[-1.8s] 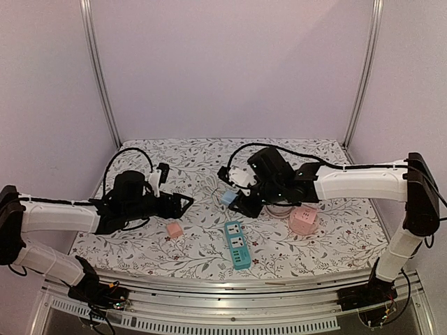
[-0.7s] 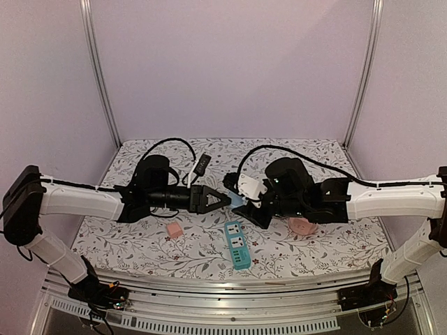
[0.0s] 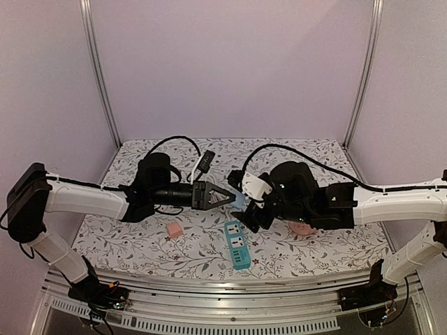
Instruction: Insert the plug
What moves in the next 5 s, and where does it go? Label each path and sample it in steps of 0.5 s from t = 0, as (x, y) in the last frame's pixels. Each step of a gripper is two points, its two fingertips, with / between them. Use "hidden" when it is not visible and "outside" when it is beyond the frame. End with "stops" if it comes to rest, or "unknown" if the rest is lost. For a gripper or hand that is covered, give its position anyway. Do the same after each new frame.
light blue plug adapter: (237, 200) (236, 184) (233, 170) (235, 168) (234, 168) (233, 167) (231, 172) (230, 176) (233, 179) (236, 184) (232, 204)
robot's left gripper: (233, 198)/(235, 198) (233, 182)/(232, 182) (231, 168)/(228, 168) (233, 167)/(230, 168) (233, 168)/(231, 169) (233, 168)/(231, 169) (230, 165)/(230, 168) (212, 164)/(218, 169) (184, 170)/(201, 176) (172, 185)/(194, 191) (168, 187)/(191, 193)
robot's right gripper: (232, 214)/(248, 187) (246, 192)/(264, 178) (242, 177)/(248, 172) (233, 174)/(237, 171) (232, 174)/(235, 173) (232, 173)/(234, 172) (229, 176)/(232, 175) (230, 179)/(233, 178) (232, 183)/(238, 181) (235, 185)/(242, 183) (227, 202)/(234, 201)

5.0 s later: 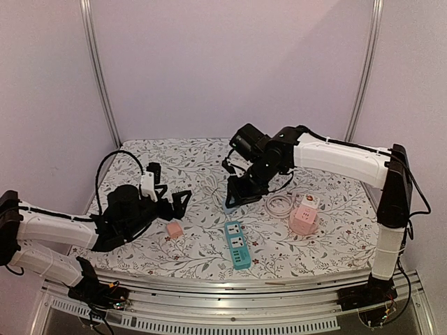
light blue plug adapter: (231, 205) (239, 219) (240, 224) (241, 223) (248, 222) (255, 223) stops
teal power strip: (237, 245) (237, 245) (238, 245) (239, 245) (250, 242) (259, 241) stops
robot's left gripper: (167, 187)/(191, 193) (165, 188)/(188, 194) (160, 192)/(184, 198) (159, 192)/(182, 197) (159, 192)/(182, 197) (158, 192)/(182, 197) (159, 192)/(182, 197) (159, 192)/(183, 198) (160, 192)/(183, 198) (161, 195)/(185, 200) (160, 202)/(184, 206)
robot's right gripper: (228, 206)/(235, 205) (237, 219)/(244, 217) (239, 223)/(246, 222) (240, 222)/(247, 221) (245, 221)/(252, 219) (253, 222)/(260, 219) (253, 223)/(260, 219) (252, 223)/(259, 220) (246, 225)/(260, 217) (243, 204)/(269, 191) (257, 216)/(283, 203)

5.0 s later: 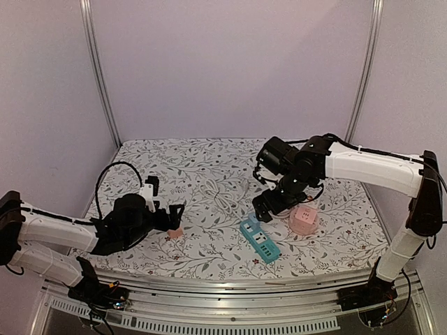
light blue plug adapter: (254, 221) (254, 220) (254, 220) (254, 220) (251, 221) (246, 224) stops
small pink plug adapter: (175, 230) hidden (175, 230) (175, 231) (175, 231) (173, 232) (174, 232) (177, 231) (184, 229) (194, 224) (208, 203)
teal power strip: (260, 241) (260, 241) (260, 241) (259, 242) (255, 243) (247, 246) stops
robot's left gripper: (160, 203)/(184, 207) (164, 219)/(187, 224) (163, 221)/(184, 222) (158, 223)/(181, 220) (155, 228)/(179, 221) (163, 228)/(181, 222) (165, 230)/(179, 226) (170, 228)/(182, 225) (178, 226)/(189, 222) (188, 220)/(199, 216) (202, 199)/(212, 193)
robot's right gripper: (258, 218)/(283, 205) (260, 241)/(283, 229) (253, 246)/(275, 235) (247, 250)/(269, 240) (241, 252)/(262, 244) (238, 254)/(257, 247) (239, 252)/(258, 244) (240, 251)/(259, 243) (243, 244)/(262, 235) (245, 229)/(267, 220) (243, 208)/(269, 201)

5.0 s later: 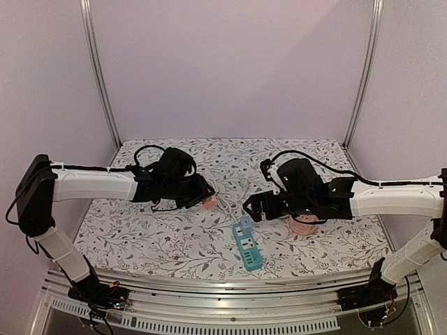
small pink plug adapter: (209, 201) (223, 175) (229, 167) (226, 161) (225, 160) (224, 160) (222, 157) (222, 156) (221, 155) (221, 155) (224, 161)
robot's left gripper: (203, 198)/(213, 192) (219, 174)/(227, 166) (225, 166)/(231, 156) (222, 161)/(227, 151) (221, 161)/(225, 151) (219, 161)/(224, 150) (218, 160)/(222, 149) (218, 159)/(222, 148) (217, 157)/(221, 146) (217, 160)/(222, 145) (215, 165)/(224, 142)
robot's right gripper: (243, 207)/(269, 200) (236, 189)/(263, 184) (225, 180)/(251, 178) (218, 171)/(241, 170) (216, 166)/(236, 164) (212, 164)/(230, 163) (213, 162)/(228, 161) (216, 161)/(226, 160) stops

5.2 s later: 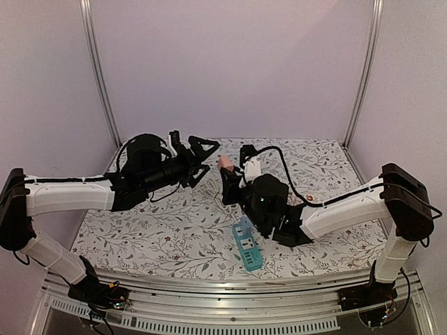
small pink plug adapter: (226, 164) (236, 161) (247, 161) (259, 163) (260, 180) (259, 203) (257, 226) (254, 231) (254, 233) stops
robot's left gripper: (208, 166)/(217, 144) (180, 165)/(198, 151) (167, 173)/(190, 166) (164, 185)/(188, 183) (158, 186)/(181, 186) (156, 187)/(180, 188) (156, 187)/(180, 188) (155, 185)/(178, 185) (174, 187)/(193, 191) (186, 197)/(200, 213) (194, 205)/(205, 224)
robot's right gripper: (222, 170)/(230, 169) (235, 163)/(243, 162) (244, 165)/(252, 164) (258, 163)/(266, 161) (258, 182)/(266, 180) (257, 208)/(264, 204) (254, 226)/(261, 223) (249, 229)/(257, 226) stops

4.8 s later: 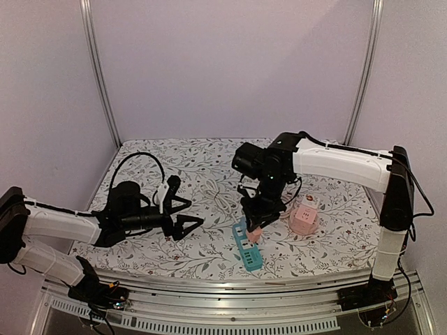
robot's left gripper: (191, 204)/(203, 222) (197, 206)/(208, 226) (200, 209)/(210, 230) (201, 209)/(211, 230) (202, 209)/(212, 230) stops
robot's right gripper: (250, 230)/(258, 228) (249, 231)/(257, 229) (251, 235)/(259, 233) (249, 235)/(257, 233) (250, 235)/(257, 233) (252, 234)/(260, 232) (253, 234)/(261, 232) (252, 235)/(259, 232) (251, 235)/(259, 232) (250, 235)/(260, 231) (247, 227)/(266, 220)

